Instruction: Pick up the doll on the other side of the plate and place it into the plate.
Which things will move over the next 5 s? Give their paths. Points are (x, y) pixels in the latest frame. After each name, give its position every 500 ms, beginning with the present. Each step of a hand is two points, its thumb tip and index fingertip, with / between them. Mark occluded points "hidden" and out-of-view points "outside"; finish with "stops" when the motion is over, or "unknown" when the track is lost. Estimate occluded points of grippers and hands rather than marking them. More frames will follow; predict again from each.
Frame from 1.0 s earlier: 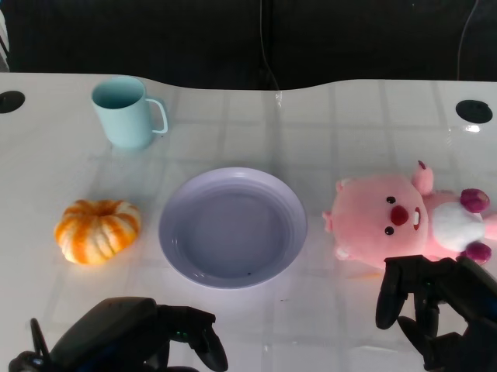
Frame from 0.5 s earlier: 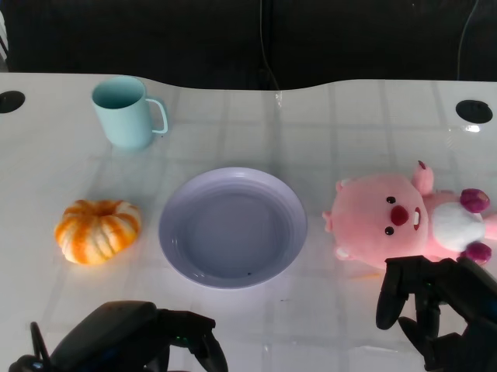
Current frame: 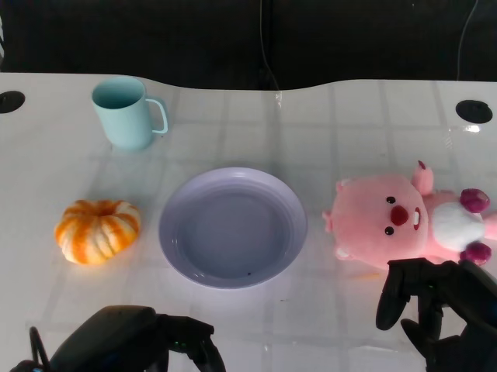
pink plush doll: (408, 222) (408, 222) (408, 222) (408, 222) (408, 219) (408, 210) (401, 203) (397, 202) (386, 177) (343, 155) (268, 170)
left robot hand: (191, 370)/(221, 370) (190, 370)/(220, 370) (190, 370)/(219, 370) (191, 370)/(219, 370) (193, 370)/(221, 370) (194, 370)/(222, 370) (194, 370)/(225, 370) (195, 370)/(228, 370) (197, 370)/(230, 370) (201, 370)/(234, 370) (207, 370)/(240, 370)
right robot hand: (402, 320)/(382, 328) (395, 302)/(366, 266) (412, 286)/(401, 204) (423, 279)/(422, 187) (430, 266)/(432, 184) (435, 251)/(433, 184) (429, 234)/(422, 179) (427, 227)/(416, 181) (426, 198)/(407, 157) (386, 172)/(363, 128) (311, 177)/(287, 140)

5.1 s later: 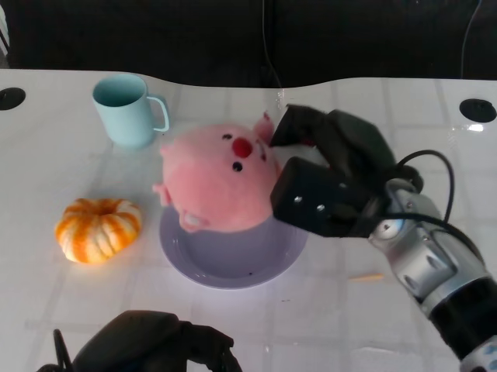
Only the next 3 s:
pink plush doll: (252, 175) (231, 206) (224, 214) stops
left robot hand: (208, 370)/(241, 370) (210, 370)/(242, 370) (211, 370)/(245, 370) (211, 370)/(245, 370) (208, 370)/(242, 370) (195, 370)/(231, 370) (190, 370)/(226, 370)
right robot hand: (294, 180)/(270, 145) (277, 208)/(248, 174) (271, 226)/(256, 151) (326, 253)/(304, 201) (375, 278)/(349, 251) (399, 295)/(378, 301) (399, 305)/(384, 316)

